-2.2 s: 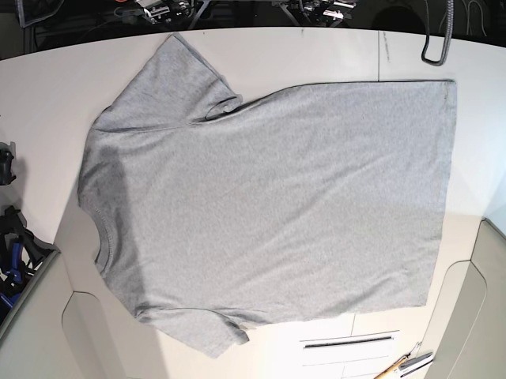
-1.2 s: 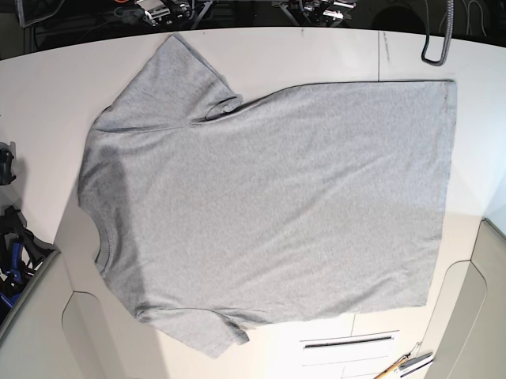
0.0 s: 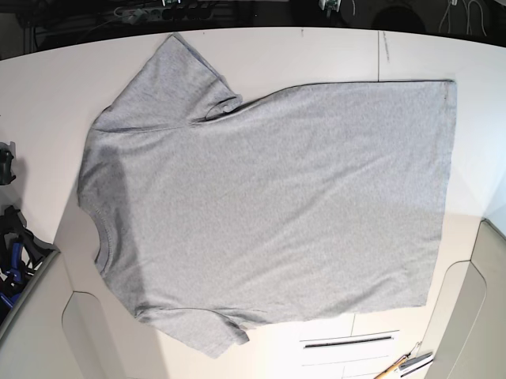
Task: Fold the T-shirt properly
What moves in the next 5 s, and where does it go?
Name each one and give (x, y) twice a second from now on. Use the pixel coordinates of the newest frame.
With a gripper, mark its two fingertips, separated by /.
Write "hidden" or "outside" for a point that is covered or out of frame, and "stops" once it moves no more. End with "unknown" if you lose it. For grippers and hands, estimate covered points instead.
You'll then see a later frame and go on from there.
robot's left gripper: outside outside outside outside (371, 17)/(371, 16) (370, 16)/(370, 16) (355, 15)/(355, 14) (345, 6)/(345, 5) (345, 4)/(345, 3) (357, 29)/(356, 29) (460, 111)/(459, 110)
robot's right gripper: outside outside (112, 19)/(111, 19) (55, 80)/(55, 80) (52, 116)/(51, 116) (58, 128)/(51, 118) (69, 138)/(55, 123) (78, 136)/(64, 121) (116, 152)/(99, 139) (109, 142)/(108, 142) (110, 144)/(109, 143)

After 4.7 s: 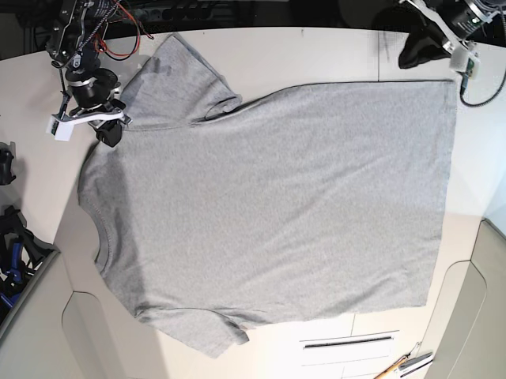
robot's left gripper: (393, 59)/(392, 58) (497, 119)/(488, 118) (486, 97)/(479, 102) (462, 101)/(454, 105) (443, 80)/(437, 84) (438, 81)/(432, 86) (448, 86)/(438, 89) (435, 85)/(425, 87) (428, 82)/(419, 84) (420, 82)/(419, 82) (438, 83)/(437, 83)

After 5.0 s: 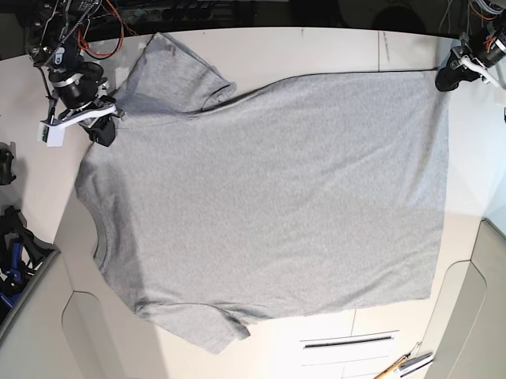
grey T-shirt: (262, 194) (255, 182) (247, 171) (245, 185) (244, 199) (245, 202) stops
robot's left gripper: (438, 83)/(437, 83) (446, 82)/(444, 82) (452, 87)/(451, 87) (455, 120)/(454, 120) (456, 145)/(455, 145) (460, 154)/(458, 154) (450, 157)/(448, 157) (446, 154)/(445, 153) (447, 154)/(445, 154) (453, 161)/(442, 160) (466, 174)/(454, 175)
robot's right gripper: (101, 142)/(99, 142) (83, 114)/(82, 113) (81, 90)/(80, 89) (77, 132)/(76, 131) (88, 151)/(87, 150) (92, 167)/(91, 166) (91, 169)/(90, 168) (105, 181)/(104, 181) (98, 182)/(96, 182) (108, 185)/(90, 181) (81, 202)/(63, 197)

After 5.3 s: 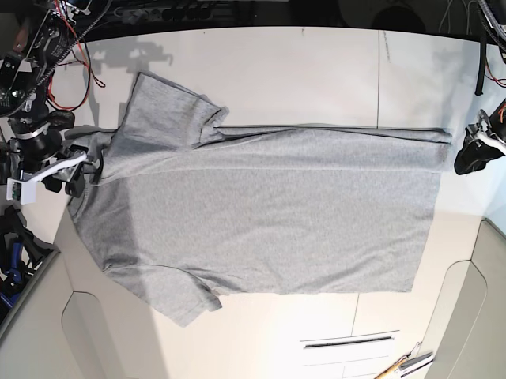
robot's left gripper: (467, 171)/(454, 171) (478, 170)/(465, 169) (494, 178)/(481, 177) (501, 182)/(487, 180) (501, 182)/(487, 180) (501, 182)/(487, 180) (501, 182)/(487, 180) (501, 182)/(487, 180) (500, 184)/(487, 183) (473, 176)/(472, 175) (438, 185)/(438, 184)
robot's right gripper: (70, 192)/(53, 186) (94, 111)/(76, 109) (124, 94)/(111, 88) (160, 92)/(147, 88) (167, 89)/(166, 88) (170, 156)/(169, 156) (175, 222)/(174, 223) (179, 230)/(159, 233) (164, 228)/(164, 228) (108, 215)/(108, 215) (102, 180)/(102, 180)

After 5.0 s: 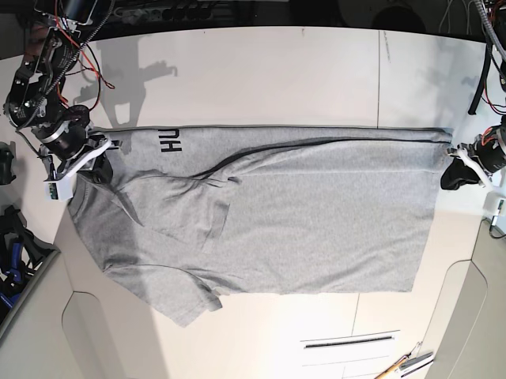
grey T-shirt: (248, 212) (248, 212) (248, 202) (248, 193) (251, 184) (263, 176) (269, 168) (264, 160) (263, 157) (263, 155) (261, 152)
robot's left gripper: (438, 185)/(438, 184) (411, 162)/(410, 162) (411, 153)/(410, 153) (410, 133)/(409, 133) (423, 109)/(422, 108) (435, 94)/(434, 94) (433, 88)/(432, 88) (431, 80)/(431, 80) (431, 73)/(430, 73) stops
robot's right gripper: (102, 180)/(102, 180) (94, 176)/(93, 176) (88, 158)/(88, 158) (88, 142)/(88, 142) (84, 118)/(84, 118) (89, 130)/(89, 130) (97, 112)/(96, 112) (76, 99)/(75, 99) (63, 94)/(62, 94) (89, 128)/(88, 128) (88, 93)/(88, 93)

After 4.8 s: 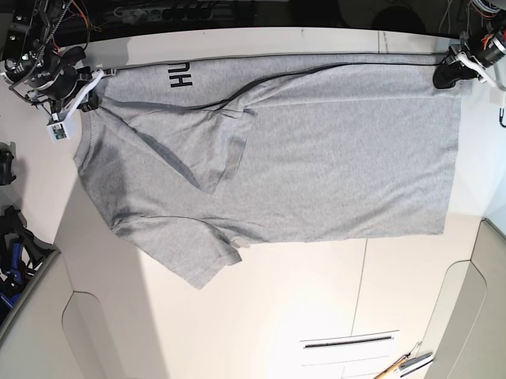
grey T-shirt: (263, 155) (259, 149) (259, 141) stops
robot's left gripper: (430, 73)/(429, 73) (430, 71)/(429, 71) (450, 70)/(449, 70) (456, 81)/(450, 82) (460, 103)/(448, 101) (462, 104)/(450, 102) (463, 113)/(451, 111) (480, 153)/(465, 152) (501, 209)/(486, 213) (466, 217)/(455, 226) (450, 214)/(439, 222)
robot's right gripper: (88, 106)/(87, 107) (86, 81)/(86, 81) (79, 83)/(78, 83) (79, 137)/(79, 137) (56, 231)/(37, 230) (76, 213)/(61, 207) (115, 200)/(100, 197) (107, 196)/(106, 195) stops

